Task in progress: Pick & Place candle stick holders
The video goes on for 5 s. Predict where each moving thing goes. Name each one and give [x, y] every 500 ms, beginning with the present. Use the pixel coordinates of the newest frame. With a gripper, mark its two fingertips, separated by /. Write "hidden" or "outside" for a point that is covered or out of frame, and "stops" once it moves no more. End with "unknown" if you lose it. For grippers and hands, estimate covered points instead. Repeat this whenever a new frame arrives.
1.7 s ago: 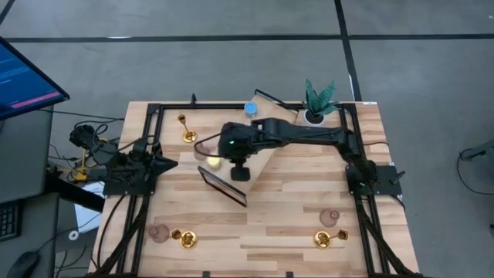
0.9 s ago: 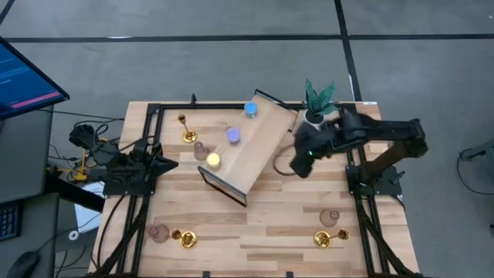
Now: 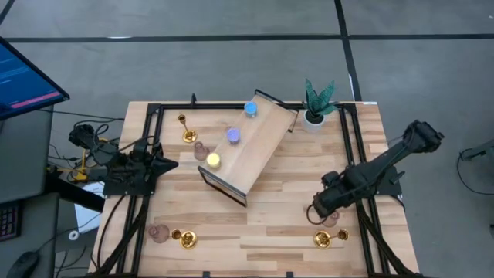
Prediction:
robot's right gripper: [330, 208]/[343, 202] [325, 216]/[338, 209] [327, 220]/[339, 214] [329, 223]/[338, 217] [326, 218]/[332, 214] [312, 204]/[317, 199] [305, 171]/[311, 166] [291, 136]/[298, 133] [274, 119]/[280, 116] [272, 114]/[278, 110] [272, 110]/[279, 106]

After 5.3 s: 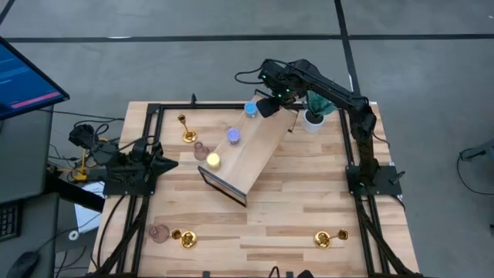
robot's left gripper: [181, 164]/[181, 164] [181, 164]/[180, 164] [181, 164]/[180, 164] [180, 164]/[180, 164] [179, 161]/[179, 162] [186, 142]/[186, 143] [189, 124]/[191, 130] [192, 125]/[199, 131] [187, 124]/[195, 126] [191, 133]/[199, 134] [194, 143]/[202, 143]
robot's right gripper: [273, 109]/[279, 106] [271, 109]/[278, 106] [271, 111]/[277, 108] [270, 112]/[279, 106] [273, 100]/[282, 94] [304, 96]/[313, 89] [309, 104]/[316, 95] [311, 105]/[318, 95] [310, 108]/[317, 99] stops

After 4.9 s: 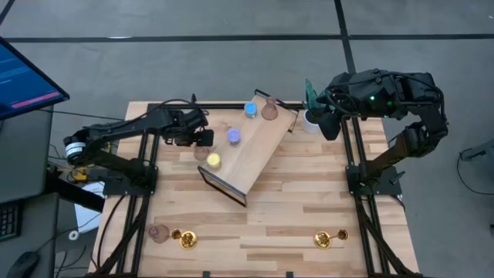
pink glass candlestick holder: [201, 151] [201, 151] [201, 151] [201, 151] [201, 151] [200, 144] [201, 137] [210, 124] [227, 114] [244, 115] [252, 125]
robot's left gripper: [193, 142]/[202, 142] [194, 142]/[204, 142] [193, 142]/[206, 142] [193, 145]/[207, 145] [195, 146]/[205, 146] [196, 146]/[204, 146] [194, 137]/[202, 136] [198, 121]/[203, 119] [210, 102]/[215, 101] [236, 111]/[241, 111] [243, 120]/[249, 120]
robot's right gripper: [310, 110]/[316, 101] [309, 119]/[314, 108] [309, 128]/[313, 117] [310, 132]/[313, 121] [310, 135]/[313, 123] [310, 135]/[313, 123] [310, 133]/[313, 121] [310, 133]/[313, 121] [310, 133]/[313, 121] [310, 133]/[313, 122] [306, 131]/[311, 119]

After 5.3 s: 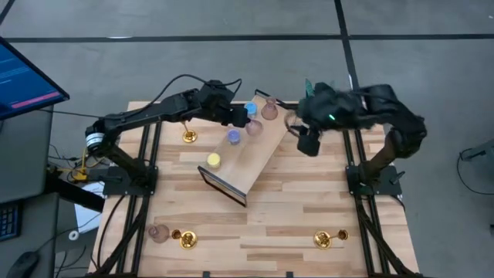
robot's left gripper: [243, 119]/[249, 120] [242, 118]/[247, 119] [241, 114]/[246, 116] [241, 114]/[246, 115] [242, 112]/[247, 113] [242, 112]/[248, 113] [243, 112]/[248, 113] [238, 106]/[247, 109] [204, 81]/[212, 83] [193, 76]/[201, 78] [193, 75]/[201, 78]
robot's right gripper: [291, 125]/[295, 112] [274, 126]/[274, 109] [261, 123]/[261, 108] [250, 124]/[250, 108] [243, 125]/[244, 111] [243, 124]/[244, 114] [244, 122]/[244, 117] [248, 126]/[248, 120] [256, 120]/[256, 115] [250, 128]/[251, 123] [245, 132]/[247, 127]

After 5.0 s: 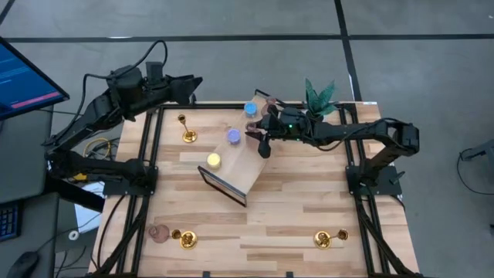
pink glass candlestick holder: [255, 131] [258, 132] [263, 130] [262, 129] [262, 128] [260, 129] [259, 130] [256, 135] [250, 141] [252, 138] [252, 137]
robot's right gripper: [245, 132]/[247, 127] [255, 128]/[257, 123] [254, 131]/[255, 126] [254, 129]/[255, 124] [255, 126]/[256, 121] [251, 127]/[253, 122] [252, 127]/[253, 121] [250, 133]/[251, 128] [243, 139]/[244, 134] [245, 135]/[247, 130] [246, 135]/[247, 129]

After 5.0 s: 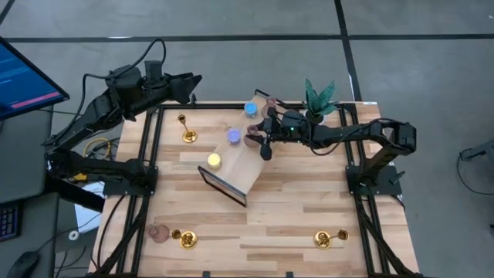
pink glass candlestick holder: [158, 233] [158, 233] [158, 233] [158, 233] [158, 233] [158, 233] [158, 233] [159, 234] [159, 234] [160, 221] [166, 210]
robot's left gripper: [192, 73]/[200, 76] [195, 75]/[202, 80] [197, 123]/[201, 131] [162, 157]/[175, 159] [152, 194]/[166, 199] [139, 223]/[154, 229] [138, 227]/[152, 235] [146, 230]/[154, 234] [151, 233]/[152, 234] [152, 227]/[154, 228] [156, 210]/[157, 210]
robot's right gripper: [246, 135]/[247, 129] [246, 139]/[249, 125] [268, 128]/[271, 110] [282, 130]/[287, 112] [278, 141]/[282, 124] stops

